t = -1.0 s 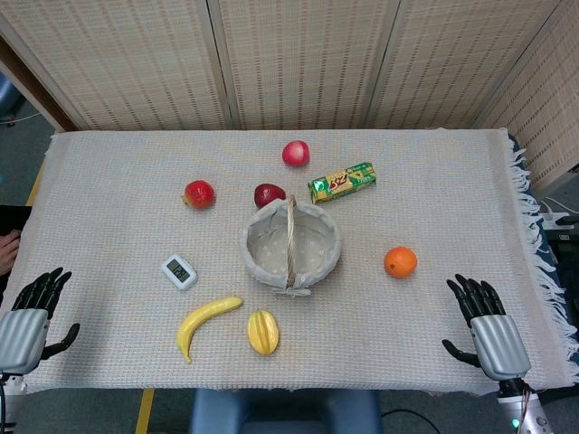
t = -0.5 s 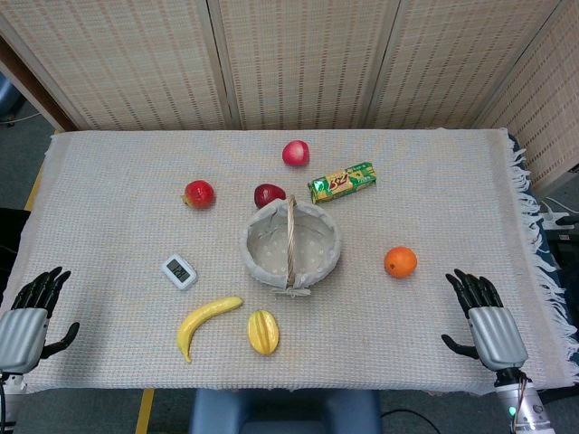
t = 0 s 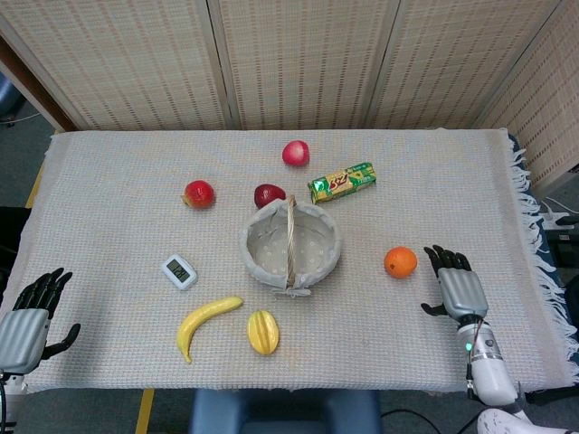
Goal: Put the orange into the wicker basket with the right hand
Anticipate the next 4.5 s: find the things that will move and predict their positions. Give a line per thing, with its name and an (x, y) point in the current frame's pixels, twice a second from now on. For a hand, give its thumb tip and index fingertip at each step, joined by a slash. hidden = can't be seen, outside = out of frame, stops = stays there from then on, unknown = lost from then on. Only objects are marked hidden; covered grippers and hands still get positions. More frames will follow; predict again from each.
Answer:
orange: (400, 262) (400, 262) (400, 262) (388, 258) (347, 237) (328, 244) (332, 247) (331, 242) (318, 238) (311, 249)
right robot hand: (422, 305)/(425, 248) (382, 289)/(385, 236) (386, 286)/(391, 237) (373, 269)/(376, 241) (331, 247)/(334, 220) (313, 255)/(315, 228) (319, 260)/(318, 234) (317, 255)/(318, 231) (304, 250)/(305, 226) (293, 245)/(302, 193)

